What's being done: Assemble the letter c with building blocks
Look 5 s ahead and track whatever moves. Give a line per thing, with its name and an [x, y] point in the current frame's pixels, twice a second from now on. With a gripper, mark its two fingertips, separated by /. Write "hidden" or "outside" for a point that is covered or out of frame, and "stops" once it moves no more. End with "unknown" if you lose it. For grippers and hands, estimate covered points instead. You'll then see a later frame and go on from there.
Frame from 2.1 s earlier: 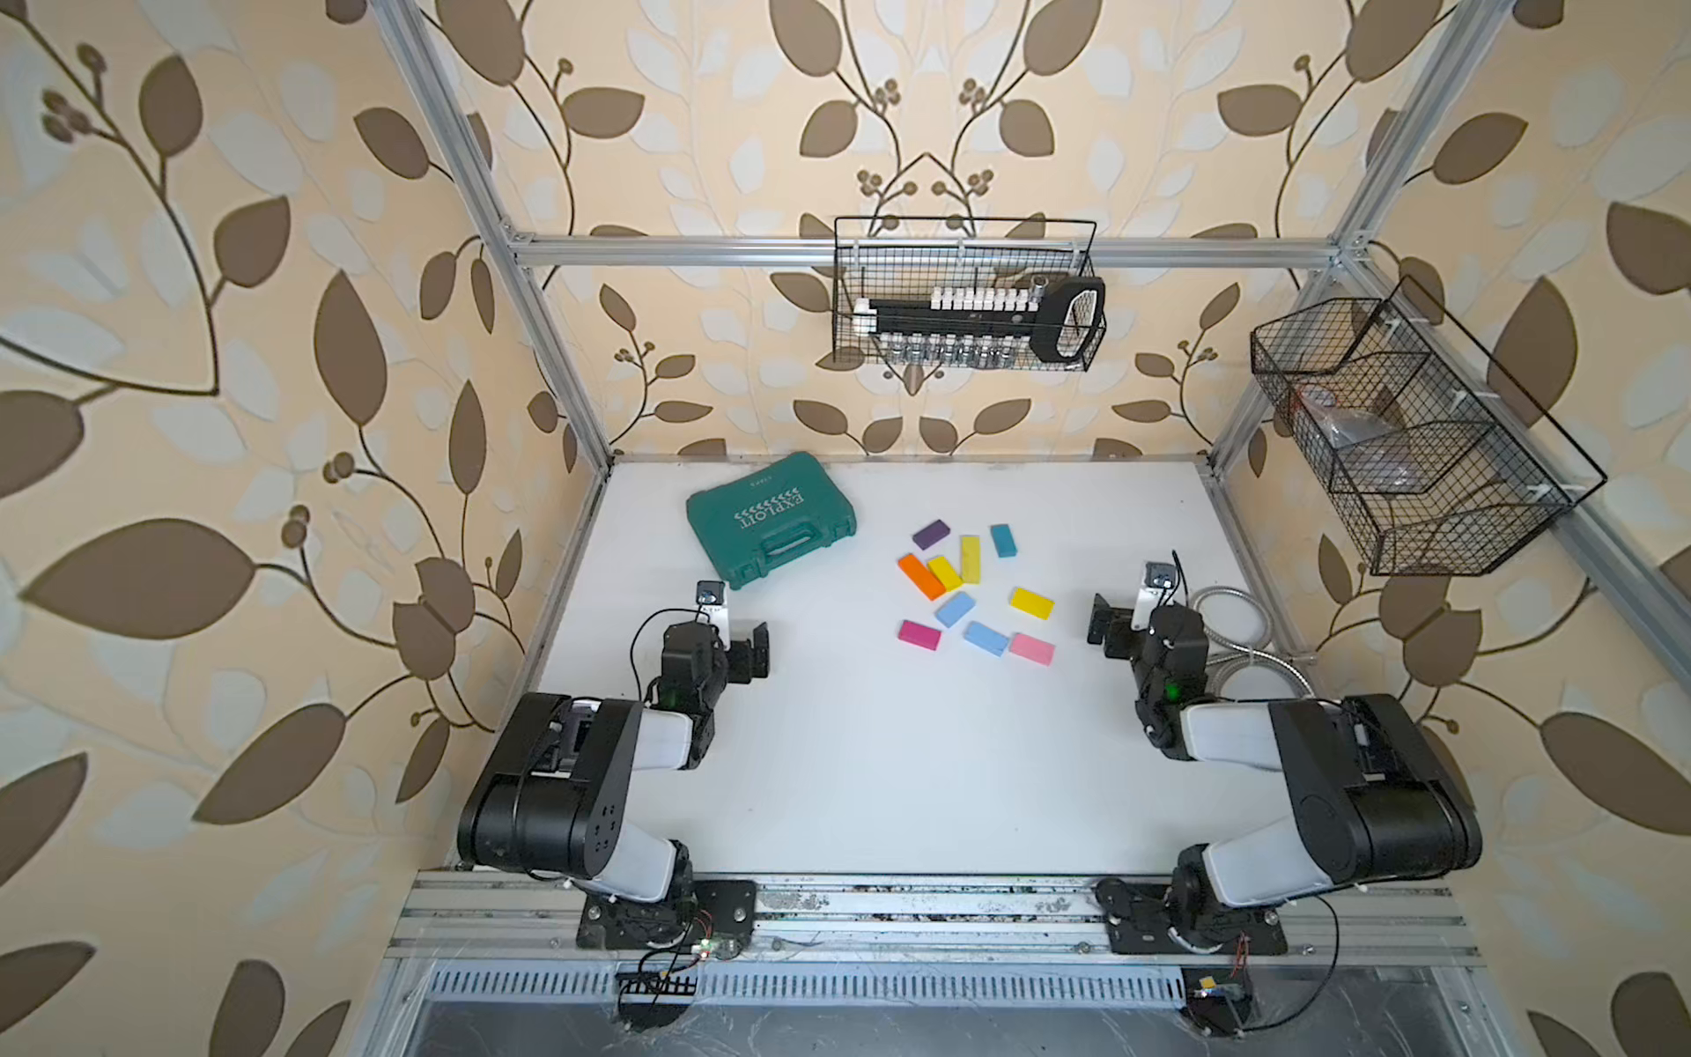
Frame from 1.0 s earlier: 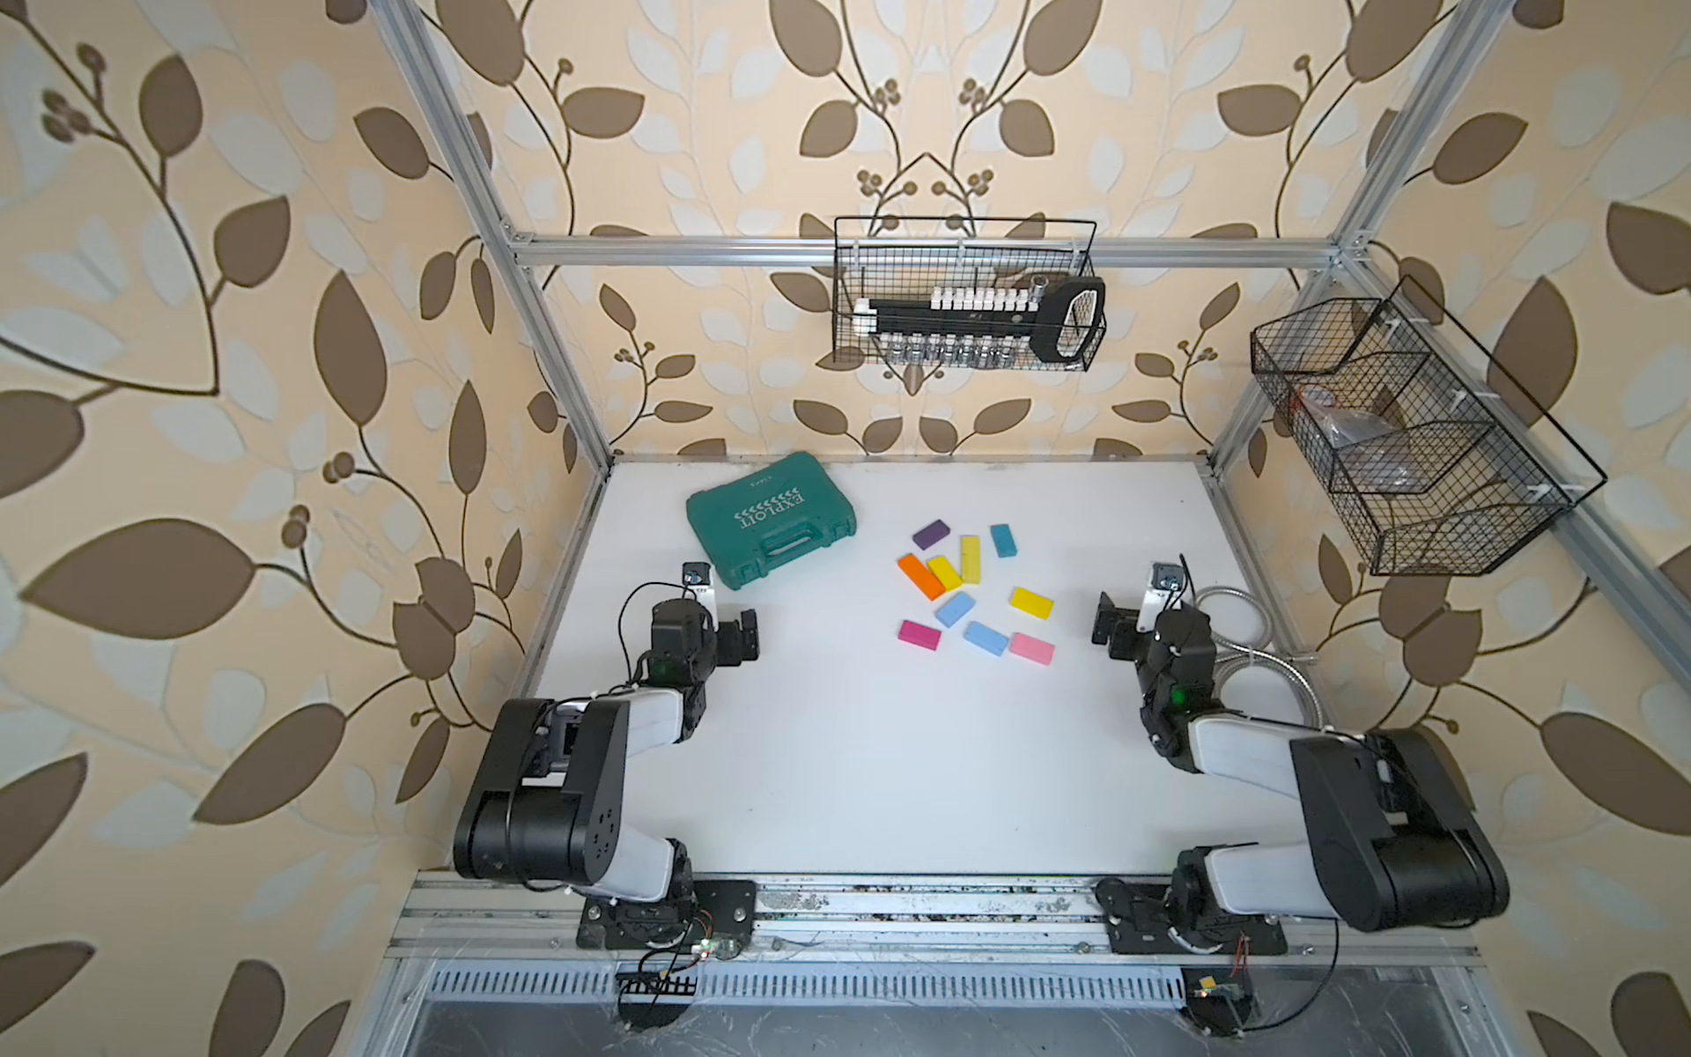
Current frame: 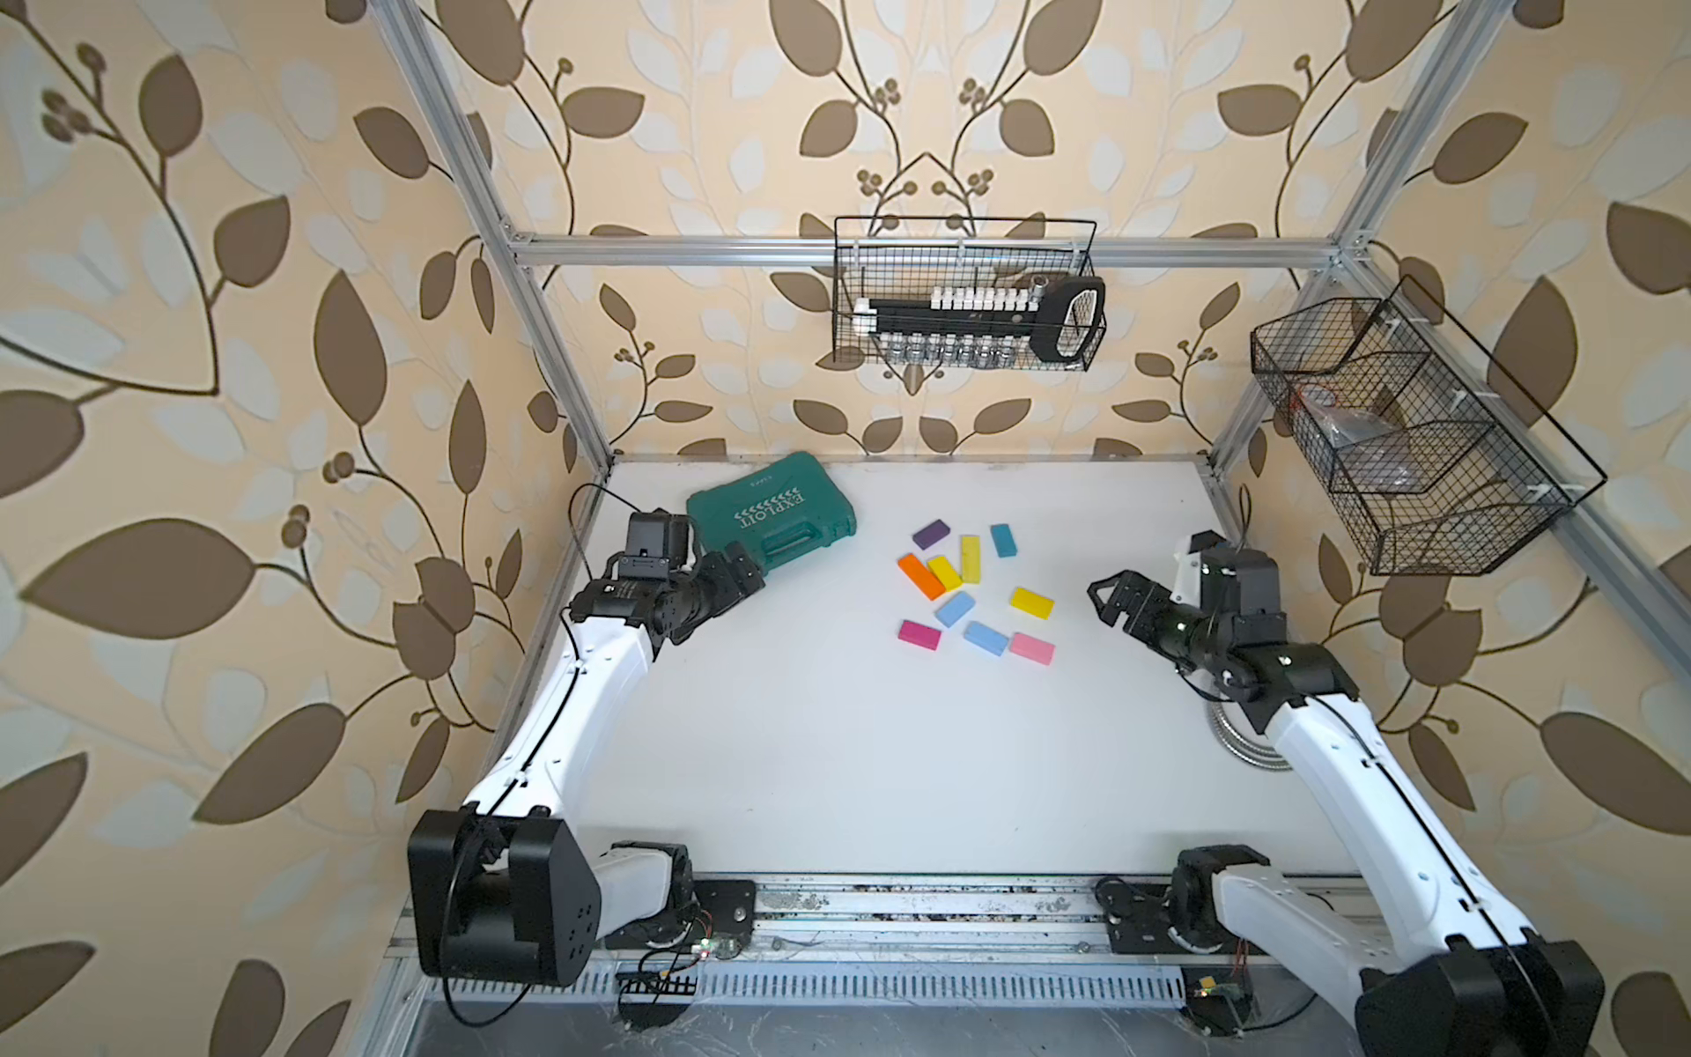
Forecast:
light pink block: [1030, 647] [1030, 647] [1030, 647] [1030, 647] [1032, 649] [1033, 650] [1037, 653] [1037, 667] [1015, 684] stops
robot's left gripper: [704, 608]/[758, 570] [725, 631]/[780, 595] stops
robot's right gripper: [1092, 590]/[1145, 621] [1051, 635]/[1109, 667] [1016, 645]/[1071, 667] [1010, 652]/[1065, 671] [1011, 644]/[1057, 658] [1017, 641]/[1060, 655] [1016, 646]/[1052, 657] [1009, 664]/[1045, 667] [995, 688]/[1031, 689] stops

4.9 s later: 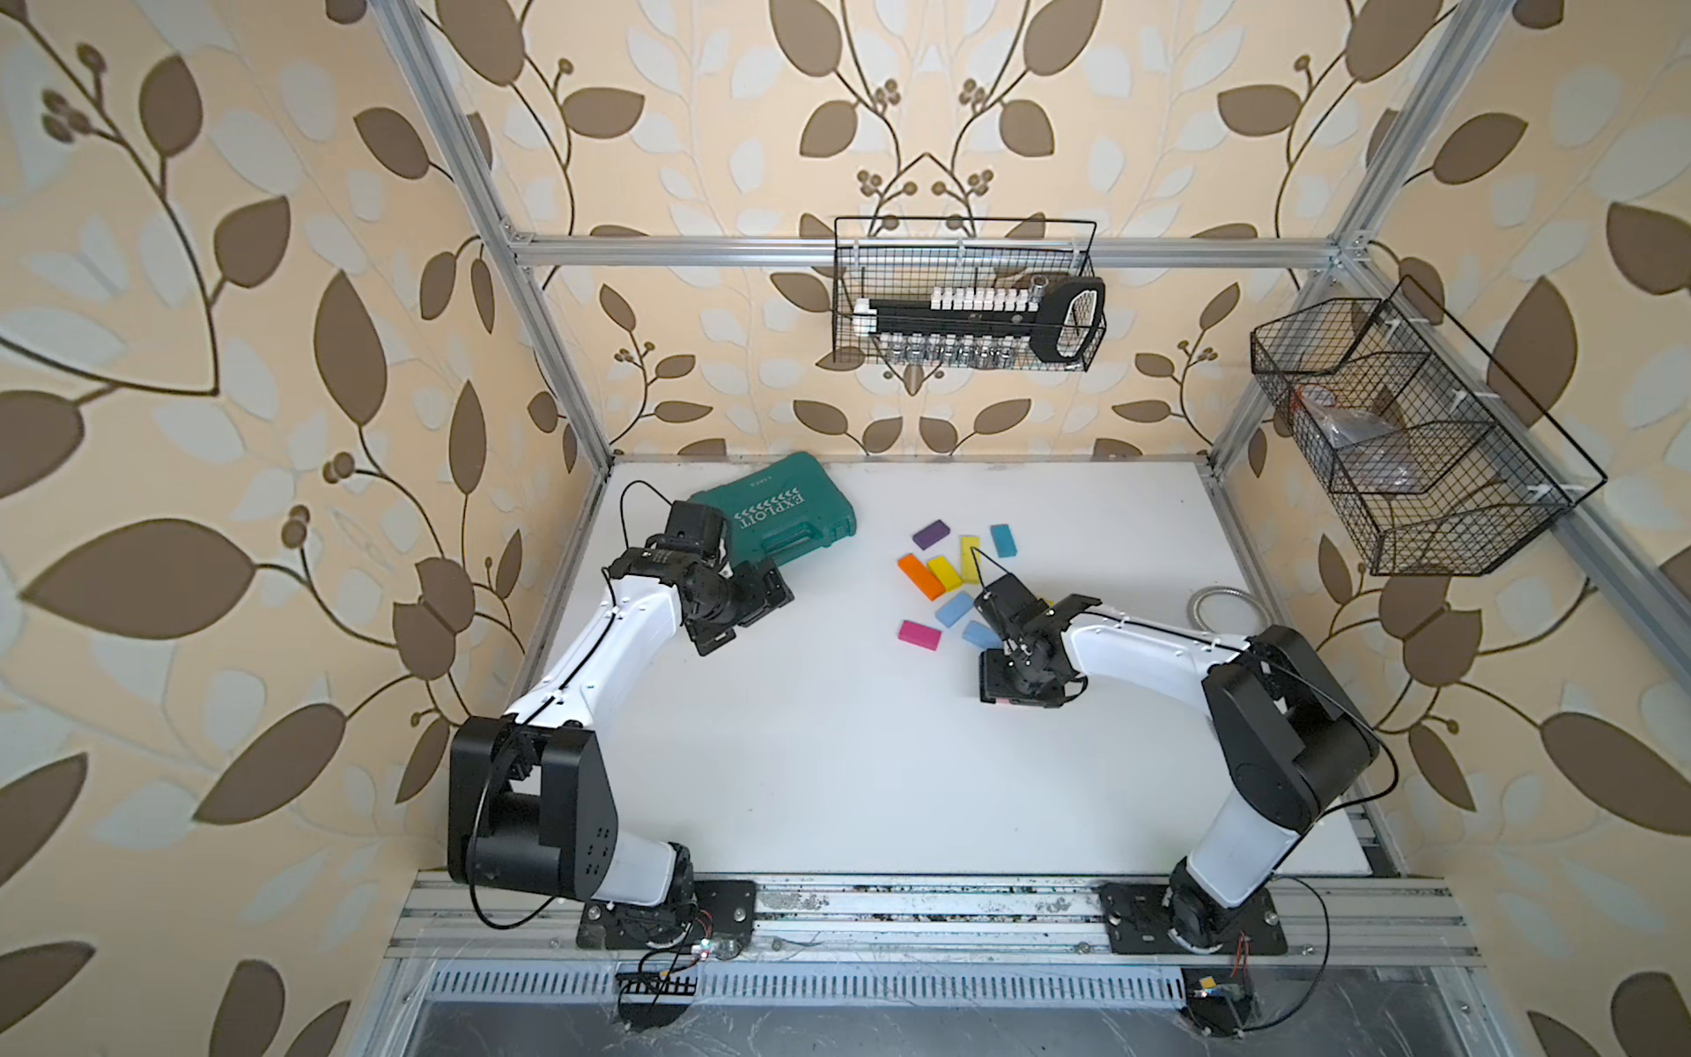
light blue block: [986, 637] [986, 637] [986, 637] [986, 637] [986, 637] [986, 637] [986, 636] [994, 639] [1035, 663] [1067, 682] [1066, 684]
robot's right gripper: [985, 694]/[1029, 697] [987, 693]/[1026, 695] [985, 689]/[1026, 690] [978, 686]/[1032, 688] [963, 620]/[1015, 639] [968, 620]/[1016, 641] [963, 630]/[1009, 648] [980, 624]/[1010, 633] [1045, 669]/[1080, 677] [1051, 680]/[1086, 688] [1041, 682]/[1088, 692]

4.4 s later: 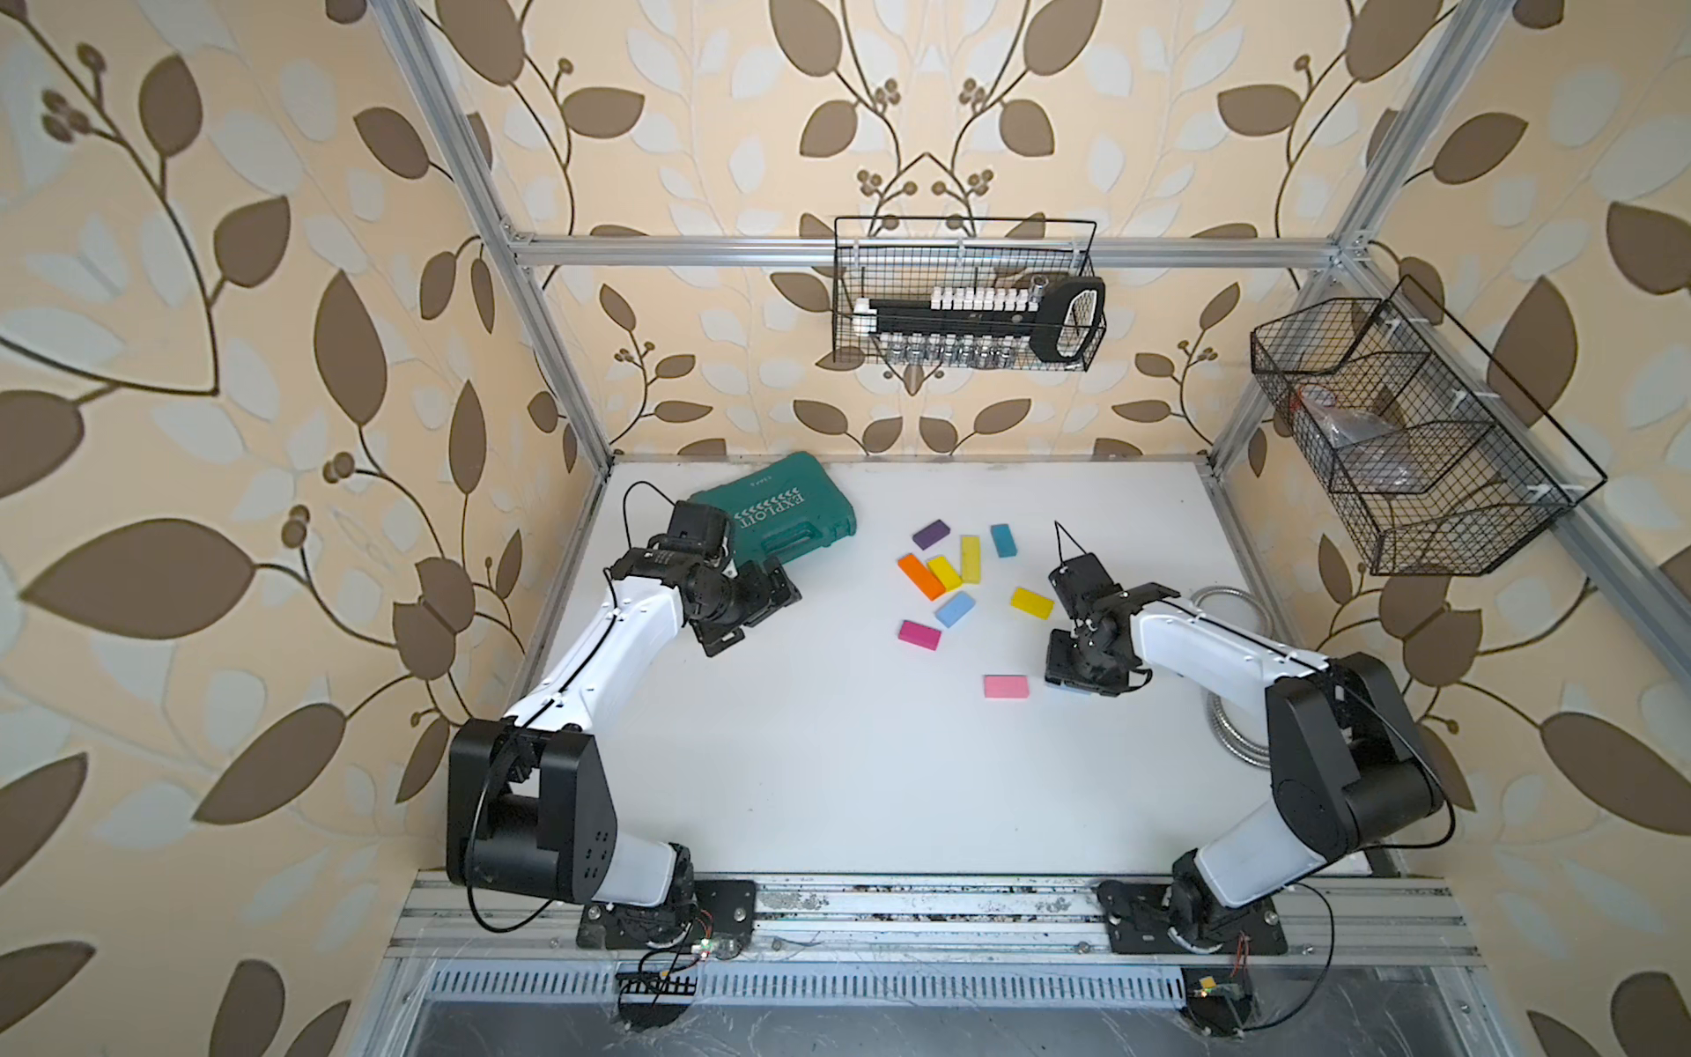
robot's right gripper: [1053, 676]/[1087, 684] [1043, 679]/[1084, 688] [1046, 679]/[1094, 692] [1047, 681]/[1083, 690] [1044, 685]/[1084, 694] [1033, 681]/[1087, 695] [1034, 674]/[1087, 694] [1031, 666]/[1083, 688] [1026, 660]/[1076, 682] stops

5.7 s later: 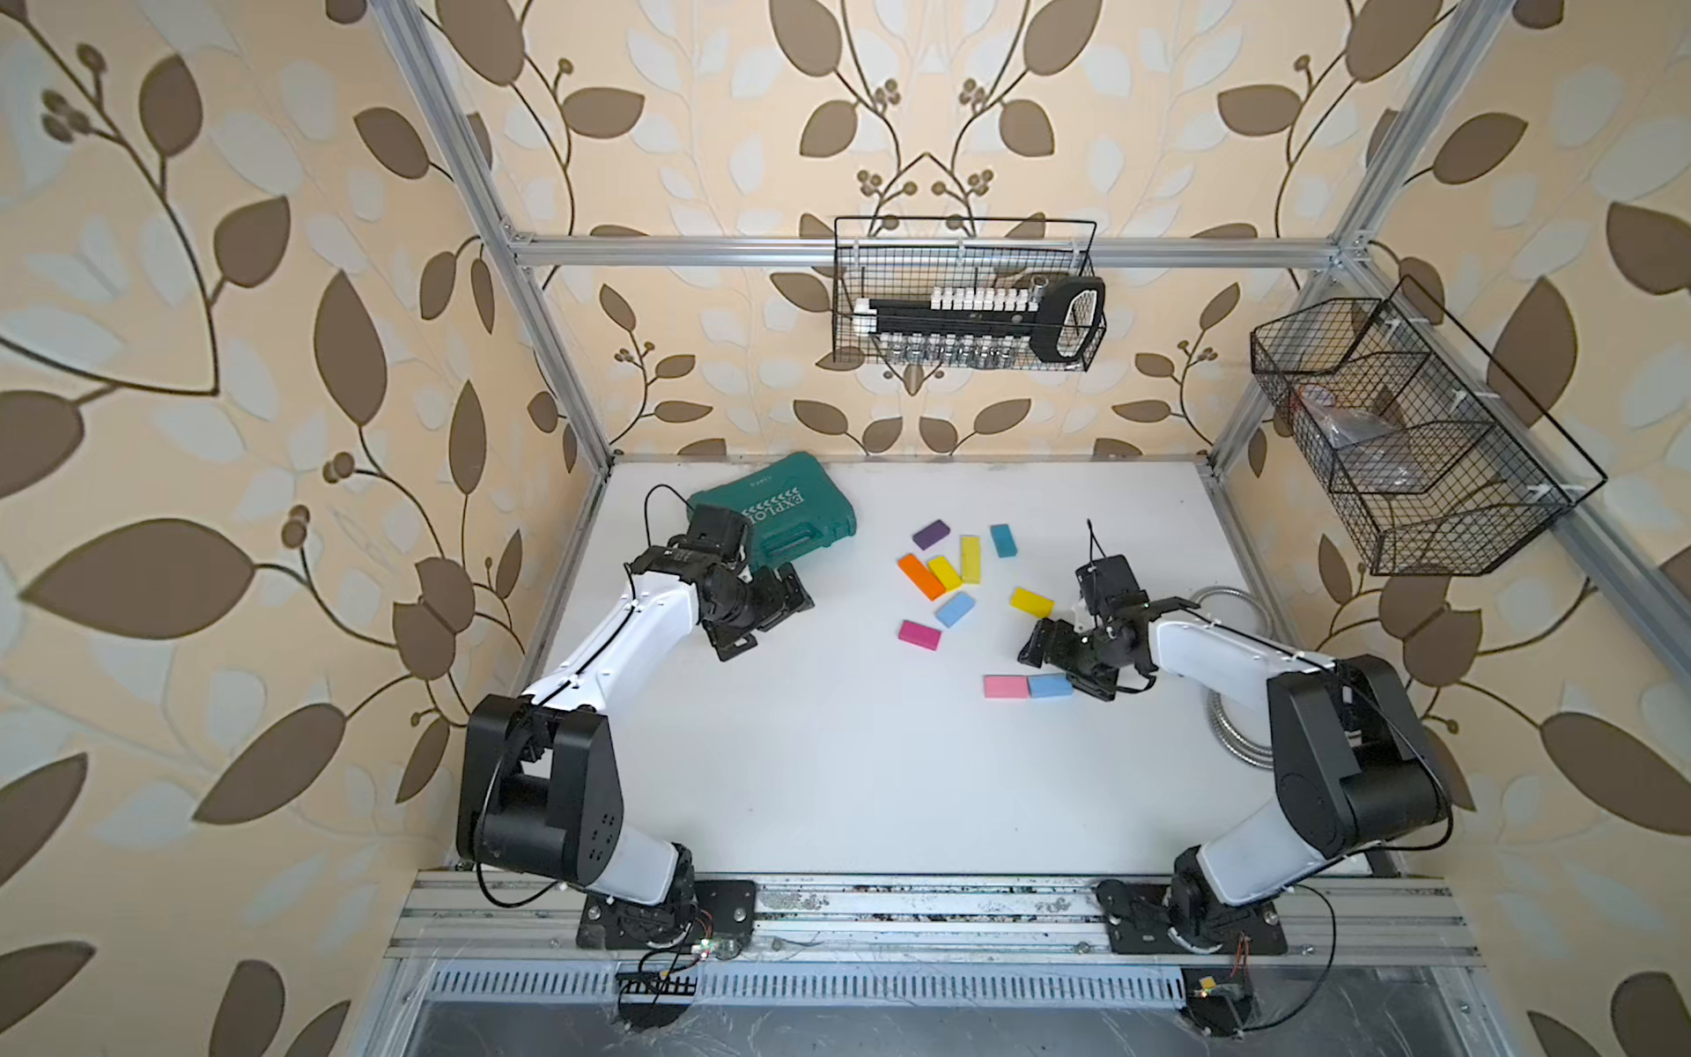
long yellow block: [970, 558] [970, 558] [970, 558] [970, 558] [970, 558] [970, 558] [970, 558] [970, 557] [975, 558] [991, 627] [1005, 758]
robot's right gripper: [1023, 659]/[1070, 683] [1024, 662]/[1071, 686] [1021, 663]/[1069, 687] [1019, 665]/[1067, 689] [1024, 644]/[1075, 666] [977, 537]/[1022, 546] [950, 539]/[989, 544] [959, 557]/[984, 559] [973, 544]/[985, 545] [971, 646]/[985, 645] [994, 752]/[1009, 752]

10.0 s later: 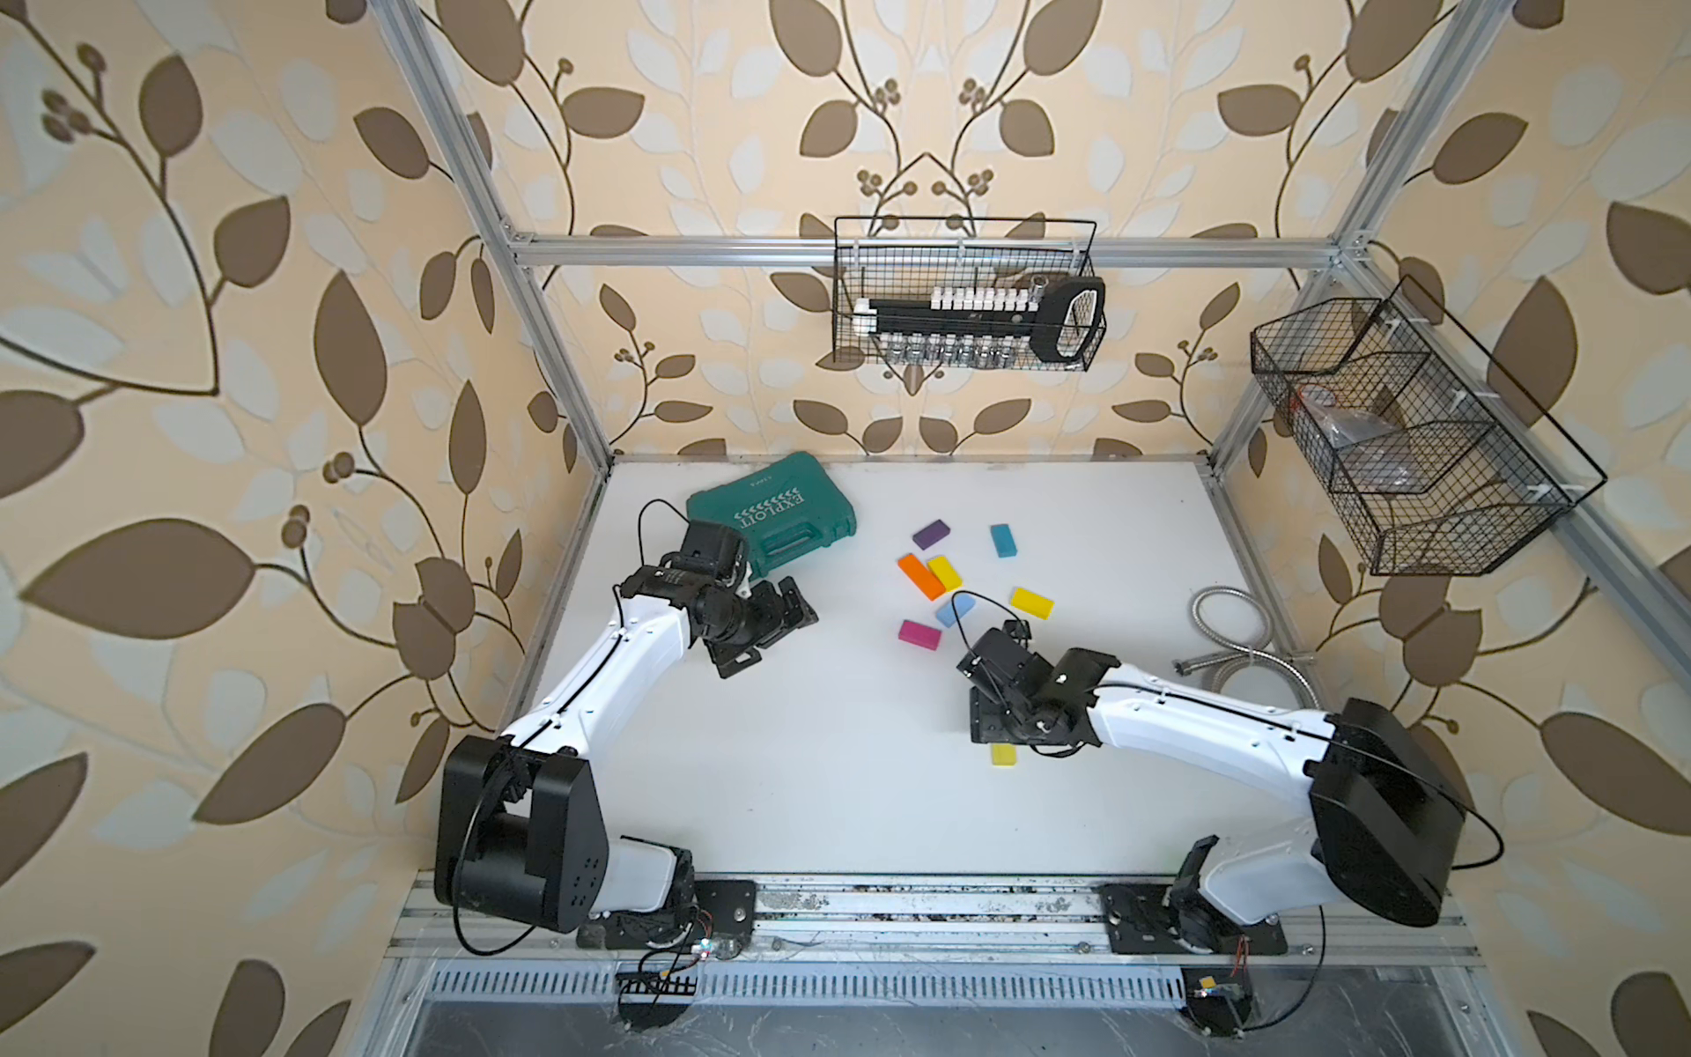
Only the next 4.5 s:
robot's right gripper: [978, 720]/[1030, 721] [981, 761]/[1036, 758] [957, 787]/[1012, 781] [953, 785]/[1007, 779] [954, 783]/[1009, 777] [955, 780]/[1010, 775] [956, 779]/[1011, 775] [953, 771]/[1007, 768] [951, 771]/[1005, 768] [982, 710]/[1035, 723]

